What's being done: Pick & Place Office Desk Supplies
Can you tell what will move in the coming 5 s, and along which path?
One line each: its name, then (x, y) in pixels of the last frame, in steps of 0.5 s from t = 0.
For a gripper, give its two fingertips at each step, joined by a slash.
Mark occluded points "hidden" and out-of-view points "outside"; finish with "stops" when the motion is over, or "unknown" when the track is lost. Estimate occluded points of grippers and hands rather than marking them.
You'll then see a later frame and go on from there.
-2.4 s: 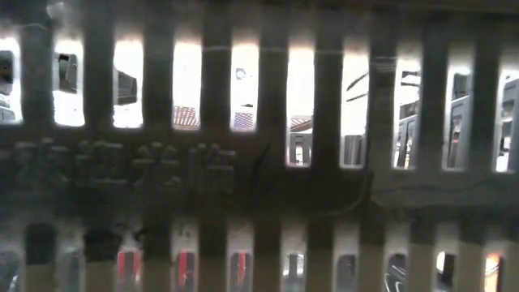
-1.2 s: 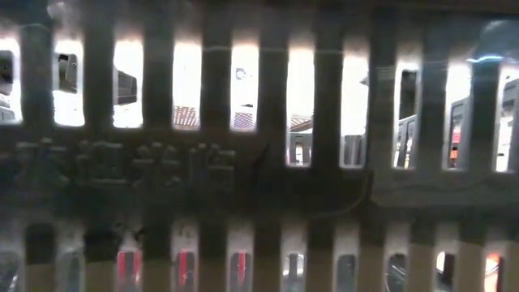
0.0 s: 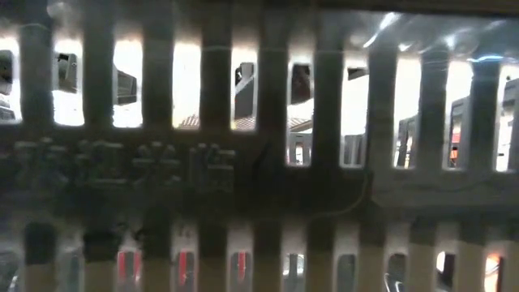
right gripper: (217, 122)/(227, 126) (246, 109)/(256, 113) (264, 101)/(274, 105) outside outside outside outside (357, 99)/(365, 105) outside (217, 118)/(227, 122) outside

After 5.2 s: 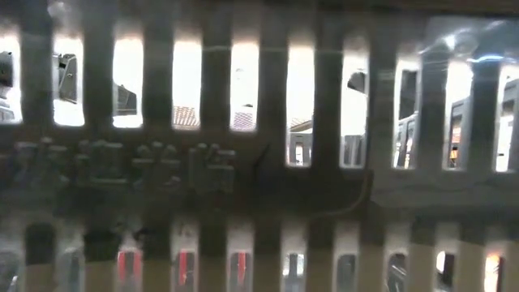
right gripper: outside outside outside outside outside outside (238, 63)/(247, 65) (227, 89)/(237, 93) (228, 109)/(238, 115) (237, 114)/(247, 118) outside

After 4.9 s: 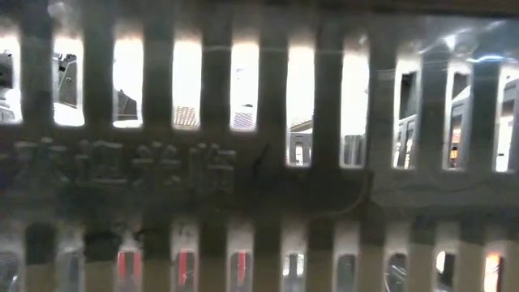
teal item: hidden hidden hidden hidden hidden hidden hidden (312, 110) (221, 106) hidden hidden
right gripper: outside outside outside outside outside outside outside (261, 77)/(271, 84) (233, 104)/(244, 110) (234, 117)/(245, 123) outside

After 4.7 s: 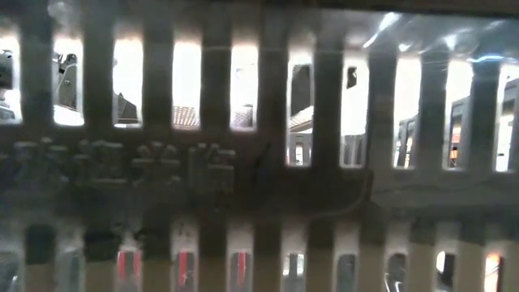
yellow item: hidden hidden hidden hidden hidden hidden (339, 97) (246, 78) hidden hidden hidden
right gripper: (247, 114)/(258, 120) outside outside outside outside outside (341, 89)/(351, 93) (244, 86)/(254, 91) (217, 126)/(227, 131) outside outside

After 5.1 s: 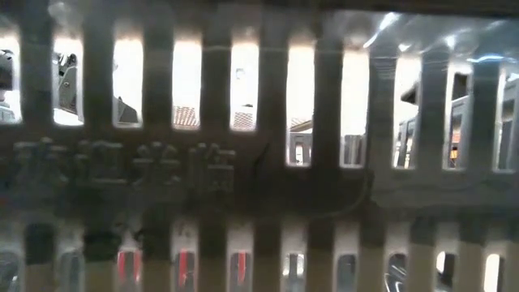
right gripper: outside outside outside outside (312, 79)/(321, 85) (232, 91)/(242, 97) (225, 97)/(237, 101) outside outside outside outside

